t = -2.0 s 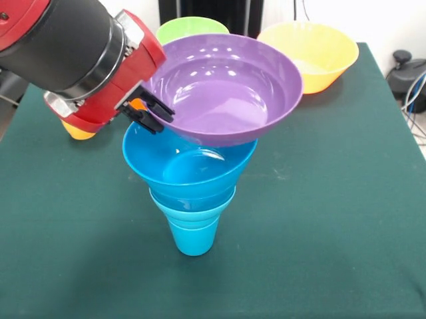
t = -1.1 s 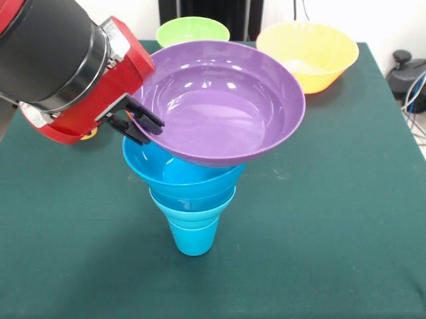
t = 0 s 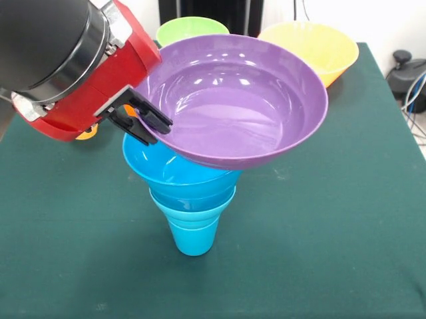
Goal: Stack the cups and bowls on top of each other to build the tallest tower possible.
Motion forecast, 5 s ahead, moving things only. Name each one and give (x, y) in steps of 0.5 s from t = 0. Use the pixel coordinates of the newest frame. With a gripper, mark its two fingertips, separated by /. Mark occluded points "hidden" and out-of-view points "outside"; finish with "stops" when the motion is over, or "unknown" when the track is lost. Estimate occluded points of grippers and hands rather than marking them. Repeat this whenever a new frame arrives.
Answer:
purple bowl: (231, 102) (218, 101) (201, 89) (189, 79) (185, 81) (187, 85) (190, 86) (195, 99) (194, 109) (192, 116) (190, 121)
gripper: (164, 131)/(164, 131) (153, 132)/(153, 132) (139, 121)/(139, 121) (129, 111)/(129, 111) (129, 116)/(129, 116) (133, 120)/(133, 120) (138, 120)/(138, 120) (143, 133)/(143, 133) (141, 142)/(141, 142) (141, 148)/(141, 148) (138, 153)/(138, 153)

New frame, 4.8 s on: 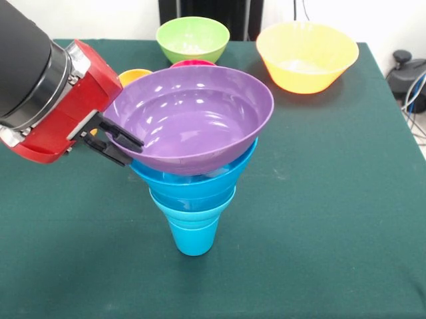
purple bowl: (188, 120) (194, 122) (190, 123) (185, 124) (181, 120) (181, 114) (185, 120) (191, 125) (200, 124) (208, 122) (214, 121)
large blue bowl: (190, 158) (190, 158) (190, 158) (190, 158) (190, 158) (190, 158) (190, 158) (191, 157) (197, 154) (202, 151) (207, 149)
small light blue bowl: (192, 194) (192, 194) (192, 194) (192, 194) (192, 194) (192, 194) (192, 194) (193, 194) (196, 192) (200, 190) (203, 189)
gripper: (137, 152)/(137, 152) (142, 154)/(142, 154) (135, 156)/(135, 156) (136, 153)/(136, 153) (127, 150)/(127, 150) (130, 144)/(130, 144) (136, 149)/(136, 149) (141, 156)/(141, 156) (153, 155)/(153, 155) (161, 153)/(161, 153) (169, 153)/(169, 153)

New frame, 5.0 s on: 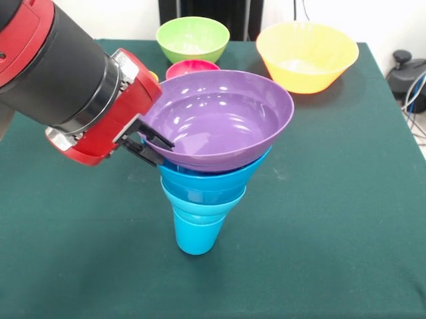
purple bowl: (215, 121) (211, 121) (208, 121) (206, 121) (205, 122) (204, 122) (201, 123) (192, 127) (187, 130) stops
large blue bowl: (207, 149) (205, 148) (203, 147) (202, 147) (202, 147) (201, 147) (199, 149) (195, 153) (191, 156) stops
small light blue bowl: (203, 189) (202, 188) (201, 187) (200, 187) (200, 187) (199, 187) (198, 188) (195, 191) (193, 193) stops
gripper: (168, 153)/(168, 153) (163, 151)/(163, 151) (161, 152)/(161, 152) (160, 152)/(160, 152) (158, 152)/(158, 152) (158, 152)/(158, 152) (155, 153)/(155, 153) (146, 157)/(146, 157) (138, 160)/(138, 160) (137, 160)/(137, 160) (145, 153)/(129, 167)

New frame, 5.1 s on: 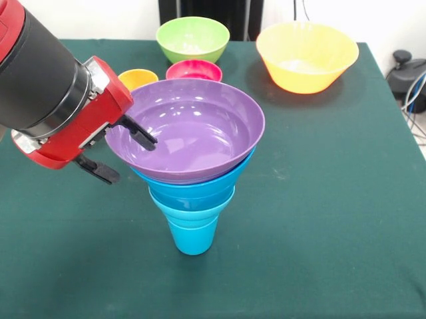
gripper: (151, 148)/(124, 172) (152, 147)/(124, 172) (153, 147)/(125, 172) (149, 141)/(120, 166) (131, 115)/(98, 142) (123, 75)/(88, 106) (113, 35)/(78, 67) (79, 35)/(42, 63) (88, 46)/(52, 69) (136, 50)/(105, 68) (174, 48)/(147, 63)

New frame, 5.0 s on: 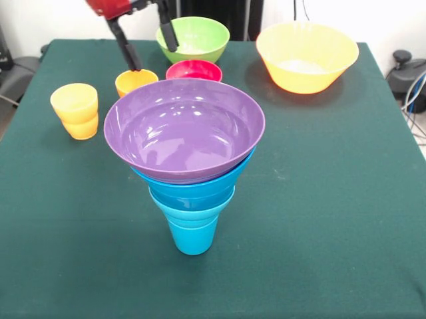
gripper: (174, 48)/(147, 63) (200, 41)/(175, 54) (238, 31)/(213, 43) (285, 32)/(260, 44) (304, 48)/(278, 59) (293, 67)/(268, 78) (283, 76)/(259, 86) (287, 69)/(264, 79) (275, 50)/(252, 60) (259, 52)/(236, 61) (236, 59)/(215, 67)

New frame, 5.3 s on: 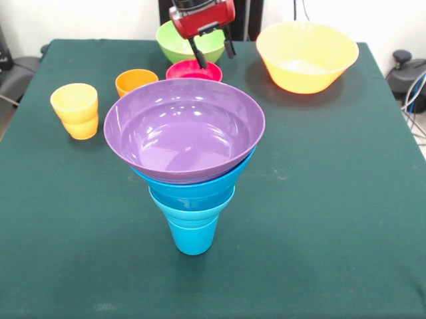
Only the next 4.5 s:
gripper: (232, 56)/(211, 64) (234, 46)/(214, 54) (236, 37)/(216, 46) (255, 36)/(235, 45) (281, 35)/(261, 45) (285, 46)/(265, 56) (284, 56)/(265, 66) (278, 60)/(259, 69) (272, 60)/(253, 68) (262, 64)/(261, 64)

